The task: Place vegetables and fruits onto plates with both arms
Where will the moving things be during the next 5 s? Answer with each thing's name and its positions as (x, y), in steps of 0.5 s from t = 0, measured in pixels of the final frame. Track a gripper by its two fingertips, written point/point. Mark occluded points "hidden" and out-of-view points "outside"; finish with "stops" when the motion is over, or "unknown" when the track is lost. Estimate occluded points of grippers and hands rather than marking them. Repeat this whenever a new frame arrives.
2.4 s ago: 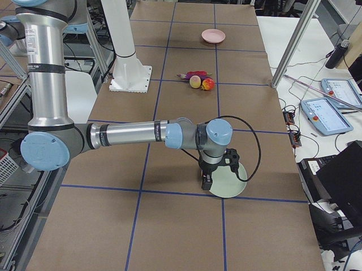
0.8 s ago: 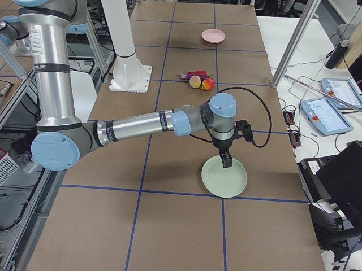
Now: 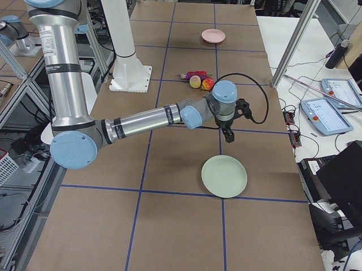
red-yellow pomegranate: (208, 85) (208, 85) (208, 85) (208, 85) (208, 85) (208, 85) (208, 85) (211, 83) (230, 91) (240, 116) (240, 154)
robot's left gripper: outside outside/(218, 1) outside/(218, 1) outside/(218, 2) outside/(218, 2) outside/(218, 2) outside/(218, 2) outside/(218, 2) outside/(218, 2) (222, 4)/(220, 7) (223, 5)/(221, 9)
robot's right gripper: (220, 123)/(228, 139) (222, 91)/(227, 105) (218, 77)/(220, 89) (214, 71)/(216, 80) (211, 76)/(213, 84) (209, 78)/(211, 86) (207, 79)/(209, 87) (210, 78)/(212, 85) (229, 78)/(231, 86) (244, 113)/(251, 123) (240, 158)/(248, 170)

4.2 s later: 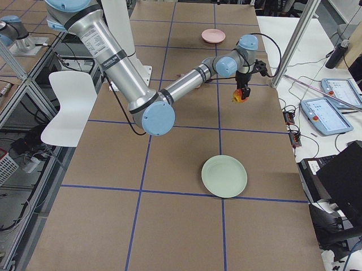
red-yellow pomegranate: (240, 96) (240, 134) (240, 172) (229, 180) (224, 180) stops
robot's left gripper: (220, 1)/(219, 5) (222, 5)/(221, 8) (223, 5)/(221, 9) (222, 5)/(221, 9) (222, 5)/(221, 9) (222, 5)/(221, 9) (221, 8)/(220, 11) stops
robot's right gripper: (239, 90)/(243, 99) (243, 138)/(250, 149) (238, 166)/(246, 178) (228, 171)/(235, 184) (223, 165)/(231, 180) (232, 130)/(238, 145) (223, 89)/(225, 102) (205, 74)/(206, 84) (197, 73)/(197, 82) (195, 76)/(195, 84) (195, 78)/(196, 84)

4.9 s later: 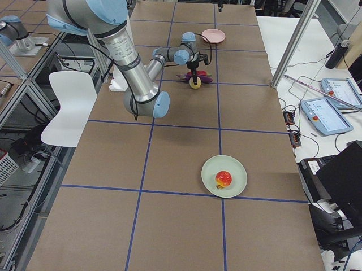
yellow-pink peach: (195, 82) (207, 94) (220, 106) (232, 118) (230, 133) (227, 149) (224, 164) stops
robot's left gripper: (221, 8)/(220, 12) (221, 8)/(219, 12) (220, 8)/(219, 11) (220, 8)/(219, 12) (220, 9)/(218, 12) (220, 10)/(218, 14) (221, 16)/(220, 20) (220, 36)/(220, 41) (217, 59)/(217, 65) (211, 72)/(211, 80) (207, 77)/(206, 84)
robot's right gripper: (195, 77)/(196, 85) (202, 74)/(203, 81) (220, 81)/(223, 89) (231, 110)/(237, 119) (227, 144)/(234, 154) (221, 155)/(228, 167) (227, 141)/(234, 155) stops

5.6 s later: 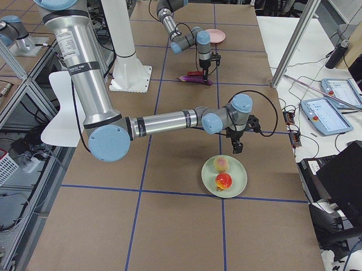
purple eggplant: (196, 80) (204, 65) (212, 51) (211, 37) (209, 28) (209, 32) stops
red chili pepper: (199, 74) (199, 74) (199, 74) (199, 74) (199, 74) (199, 74) (199, 74) (199, 74) (199, 74) (202, 69) (208, 59)
robot's left gripper: (207, 80)/(206, 83) (215, 71)/(215, 74) (223, 53)/(222, 55) (221, 36)/(219, 38) (218, 30)/(216, 33) (219, 29)/(216, 34) (222, 33)/(220, 39) (210, 55)/(211, 61) (203, 68)/(204, 75) (201, 72)/(202, 78) (207, 68)/(207, 72)

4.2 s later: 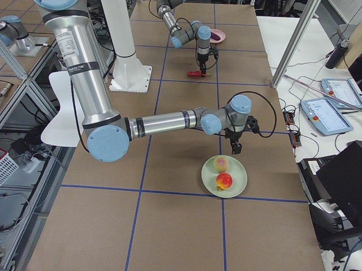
red chili pepper: (199, 74) (205, 64) (211, 55) (215, 46) (213, 37) stops
robot's left gripper: (201, 70)/(203, 77) (202, 73)/(203, 76) (213, 60)/(213, 64) (220, 43)/(219, 46) (218, 34)/(216, 36) (217, 29)/(214, 34) (219, 23)/(216, 29) (218, 8)/(217, 14) outside outside outside
robot's right gripper: (227, 139)/(233, 153) (227, 139)/(234, 153) (228, 138)/(234, 152) (227, 138)/(234, 152) (227, 135)/(234, 149) (231, 134)/(237, 149) (232, 139)/(238, 155) (211, 158)/(215, 177) (203, 165)/(206, 185) stops

